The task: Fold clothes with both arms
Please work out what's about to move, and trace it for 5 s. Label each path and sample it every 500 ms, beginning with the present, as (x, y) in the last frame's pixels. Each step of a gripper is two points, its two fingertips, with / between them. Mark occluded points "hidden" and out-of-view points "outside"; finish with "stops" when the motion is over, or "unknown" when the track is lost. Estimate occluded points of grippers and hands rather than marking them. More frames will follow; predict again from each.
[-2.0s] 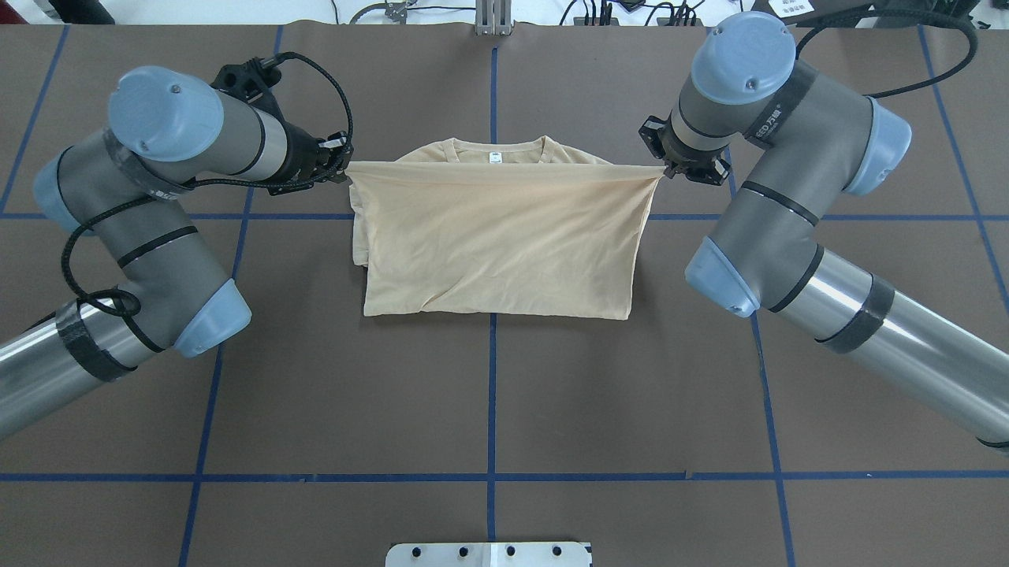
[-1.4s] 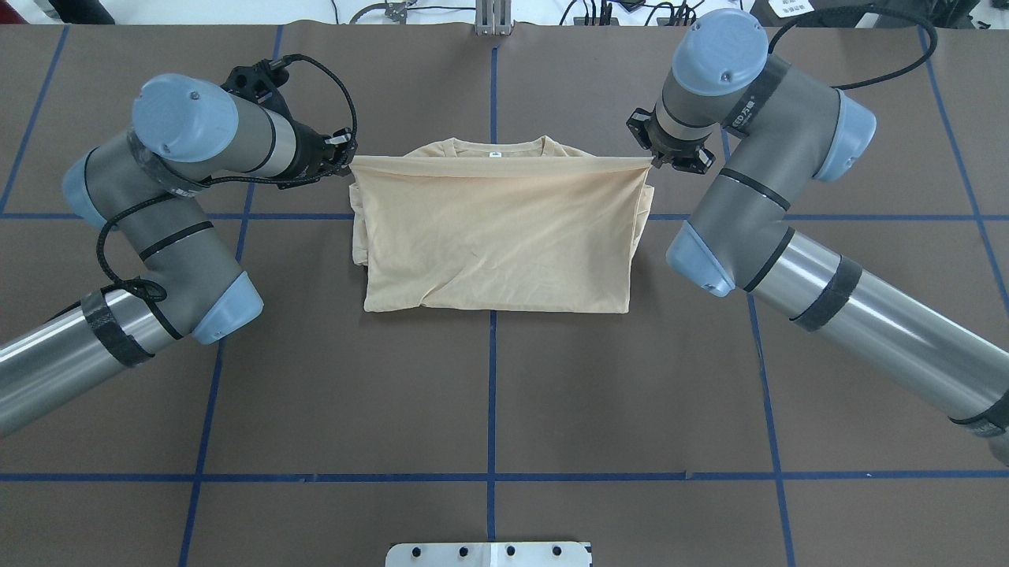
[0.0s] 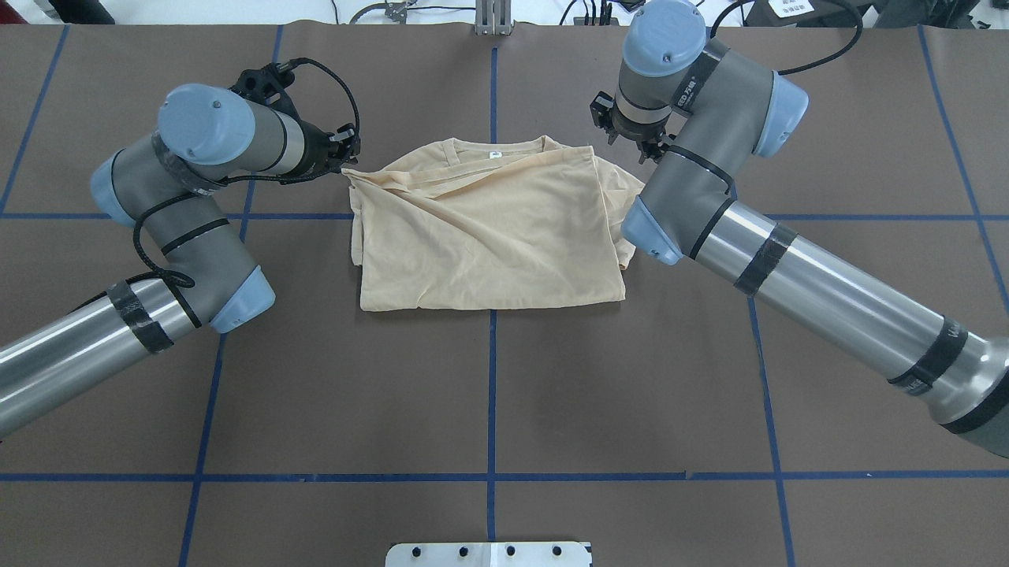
robot's left gripper: (339, 166)/(353, 158) (340, 153)/(356, 144) (335, 142)/(351, 133) stops
robot's right gripper: (614, 141)/(643, 158) (613, 139)/(644, 158) (608, 133)/(639, 154) (596, 125)/(626, 146) (583, 137)/(611, 156) (584, 141)/(609, 158) (579, 146)/(603, 162) (582, 152)/(598, 162) (587, 148)/(587, 148) (606, 134)/(607, 134) (636, 149)/(636, 149)

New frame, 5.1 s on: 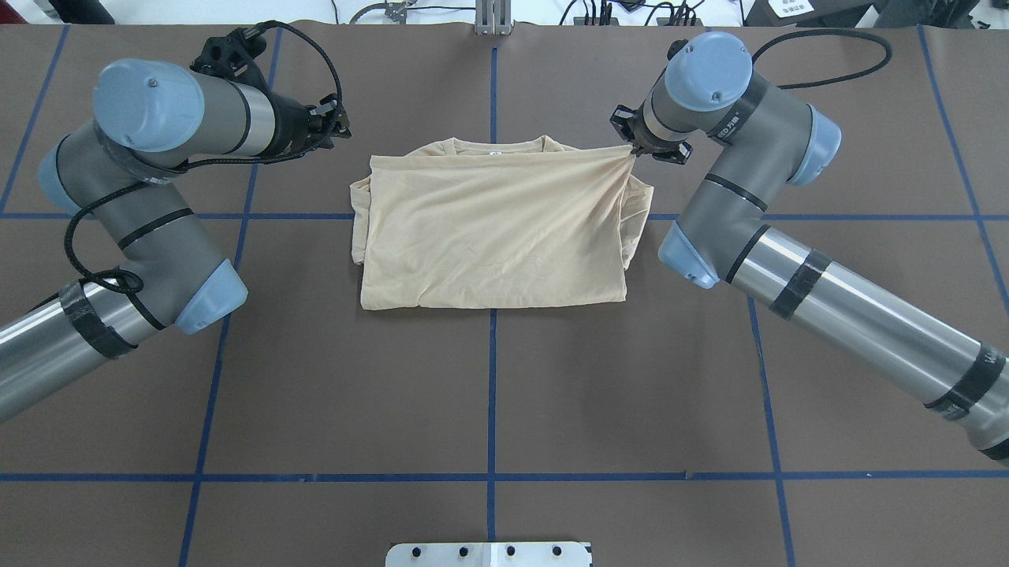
cream T-shirt: (498, 225) (498, 225) (498, 225) (498, 225) (498, 225) (498, 225) (498, 225) (498, 226) (517, 254) (531, 284) (550, 337)
robot's left gripper: (331, 141)/(347, 131) (330, 140)/(346, 131) (331, 141)/(347, 131) (330, 141)/(346, 132) (329, 136)/(345, 126) (328, 132)/(345, 122) (329, 131)/(346, 121) (330, 131)/(346, 121) (330, 133)/(347, 123) (333, 134)/(349, 124) (349, 150)/(366, 139)
robot's right gripper: (636, 152)/(637, 152) (619, 145)/(632, 152) (606, 147)/(645, 171) (615, 209)/(652, 240) (602, 249)/(633, 279) (605, 266)/(633, 291) (619, 278)/(627, 285) (632, 290)/(632, 291) (626, 338)/(627, 338) (625, 448)/(626, 449) (613, 512)/(632, 528)

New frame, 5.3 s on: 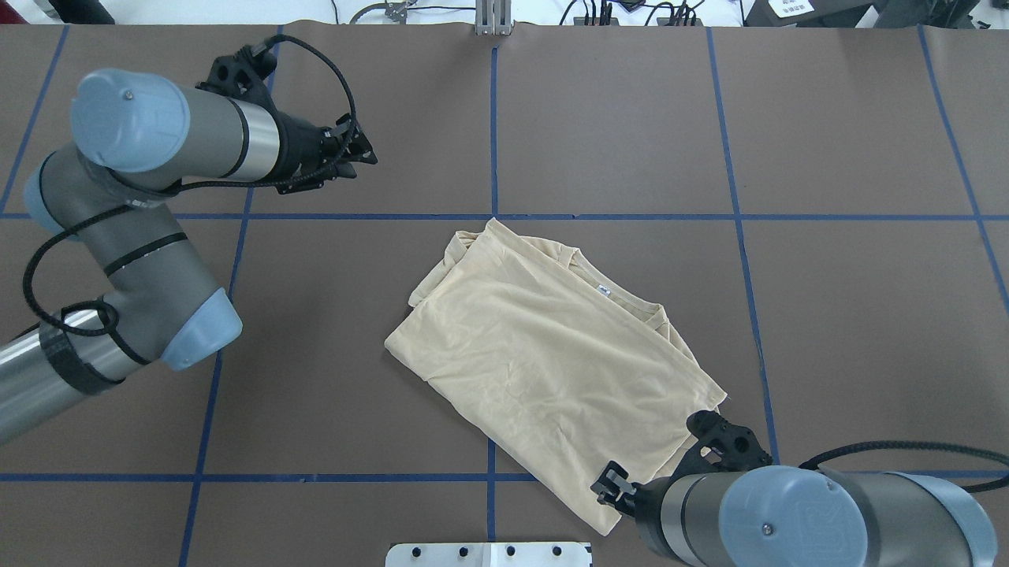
cream T-shirt: (560, 365) (560, 365) (560, 365) (560, 365) (560, 365) (541, 351) (514, 331) (490, 307) (475, 288) stops
robot's left gripper: (358, 193)/(379, 179) (369, 308)/(393, 293) (369, 350)/(394, 337) (384, 354)/(406, 342) (391, 349)/(399, 344) (380, 303)/(381, 303) (384, 205)/(384, 205) (378, 146)/(386, 143) (352, 143)/(381, 133) (332, 148)/(361, 137) (333, 146)/(363, 135)
robot's right gripper: (604, 480)/(645, 516) (623, 320)/(672, 372) (626, 221)/(674, 268) (629, 218)/(676, 263) (632, 221)/(679, 266) (632, 223)/(679, 268) (629, 224)/(676, 269) (618, 228)/(666, 272) (561, 274)/(607, 319) (528, 357)/(570, 404) (530, 376)/(565, 416)

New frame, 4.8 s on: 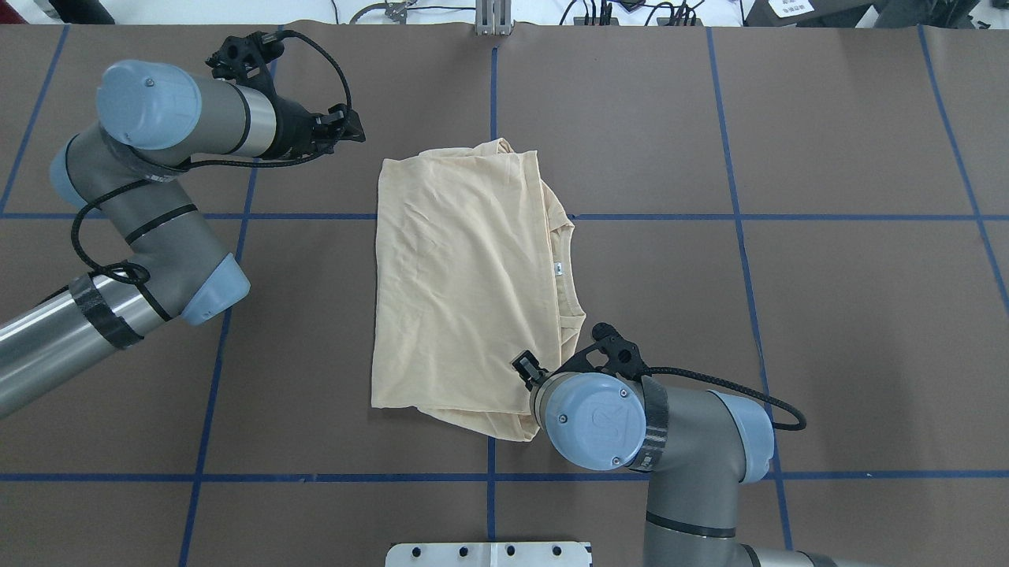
robot's left gripper: (333, 146)/(362, 135) (333, 144)/(363, 133) (331, 145)/(361, 133) (327, 148)/(357, 137) (318, 183)/(345, 165) (350, 296)/(372, 269) (370, 394)/(391, 366) (380, 437)/(402, 411) (380, 434)/(400, 411) (386, 427)/(401, 409) (398, 410)/(400, 408)
robot's right gripper: (529, 374)/(566, 416) (533, 380)/(563, 414) (531, 384)/(551, 408) (537, 396)/(539, 398) (543, 396)/(545, 398) (551, 398)/(553, 400) stops

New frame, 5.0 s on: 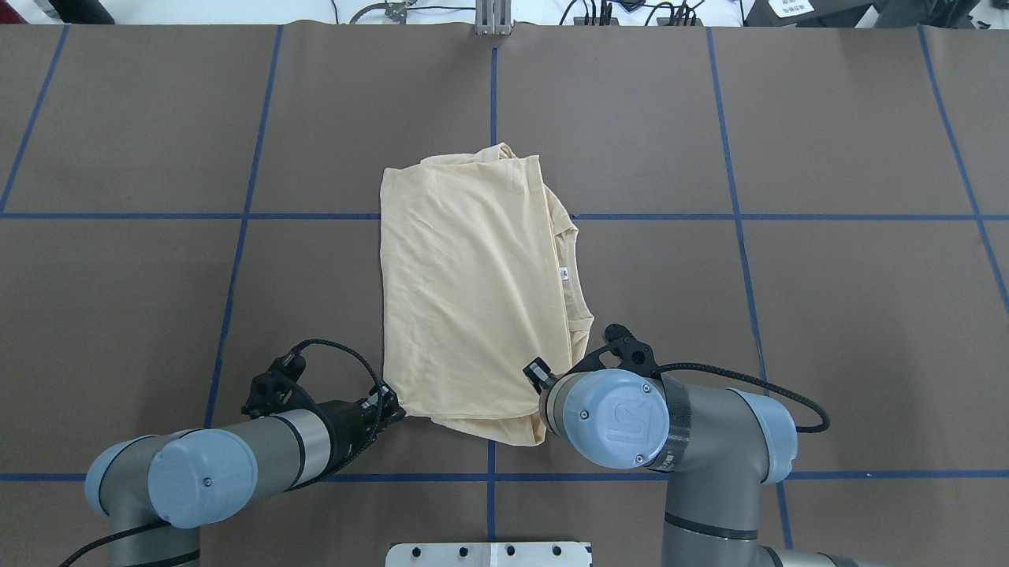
cream T-shirt: (479, 294) (479, 292) (479, 278) (479, 259) (478, 241) (475, 221) (473, 214) (472, 207) stops
robot's left gripper: (398, 411)/(400, 408) (402, 395)/(402, 394) (392, 359)/(392, 359) (396, 300)/(396, 299) (390, 236)/(391, 236) (381, 183)/(381, 183) (381, 158)/(381, 158) (390, 147)/(391, 146) (391, 134)/(393, 132) (368, 107)/(384, 89) (351, 105)/(369, 89)
robot's right gripper: (551, 399)/(553, 401) (550, 396)/(551, 398) (558, 364)/(559, 367) (562, 292)/(563, 295) (554, 240)/(555, 243) (546, 203)/(547, 205) (537, 167)/(538, 169) (526, 152)/(527, 155) (536, 143)/(537, 146) (533, 87)/(547, 128) (530, 81)/(556, 129)

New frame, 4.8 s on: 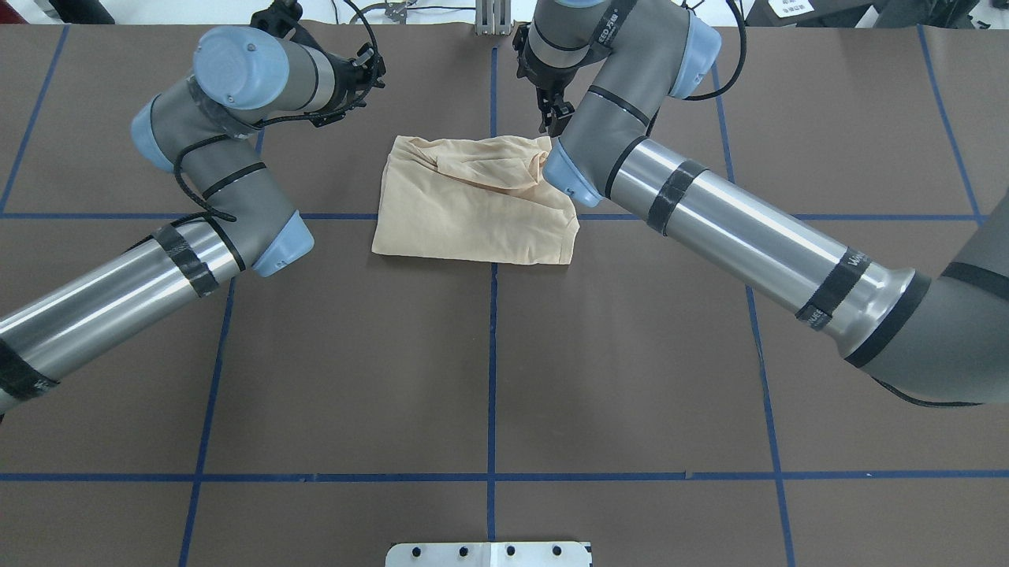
robot's left gripper: (361, 102)/(379, 85) (300, 117)/(321, 106) (157, 121)/(181, 121) (2, 138)/(28, 146) outside outside outside outside outside outside outside
robot's right gripper: (526, 79)/(547, 129) (576, 86)/(616, 126) (739, 77)/(791, 104) (909, 104)/(969, 114) outside outside outside stops

